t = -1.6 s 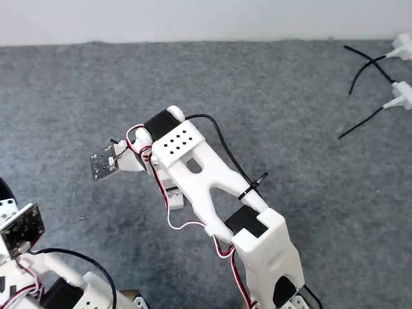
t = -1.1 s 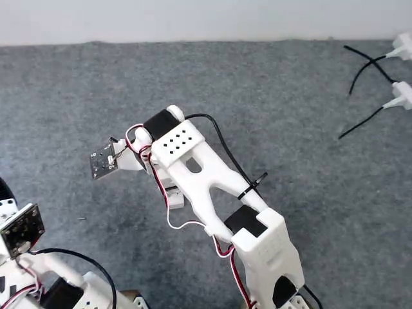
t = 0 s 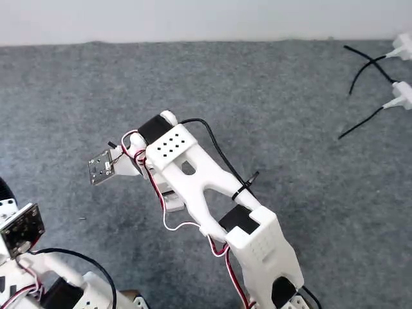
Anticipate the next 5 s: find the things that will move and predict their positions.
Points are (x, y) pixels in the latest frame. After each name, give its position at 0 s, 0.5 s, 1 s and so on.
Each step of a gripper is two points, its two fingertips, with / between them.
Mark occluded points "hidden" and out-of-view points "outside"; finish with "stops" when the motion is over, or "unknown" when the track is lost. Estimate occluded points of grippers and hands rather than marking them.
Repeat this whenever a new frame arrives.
white socket with black cord: (173, 194) (172, 194) (171, 194) (171, 194) (171, 192) (169, 186) (160, 175) (159, 172) stops
white plug with black cord: (167, 183) (166, 184) hidden hidden hidden hidden (153, 169) stops
left gripper: (0, 216)/(0, 175) (0, 216)/(0, 175) (0, 216)/(0, 175) (0, 216)/(0, 174) (0, 213)/(0, 172) (0, 202)/(1, 161) (11, 171)/(64, 156) (81, 168)/(136, 181) (111, 181)/(159, 203) (121, 192)/(164, 218) (124, 197)/(164, 225)
right gripper: (165, 191)/(173, 177) (164, 191)/(172, 178) (164, 194)/(172, 180) (164, 194)/(172, 180) (163, 193)/(173, 178) (160, 189)/(178, 170) (156, 150)/(187, 125) (200, 116)/(238, 87) (232, 167)/(272, 140) (251, 203)/(291, 182) (257, 210)/(296, 194)

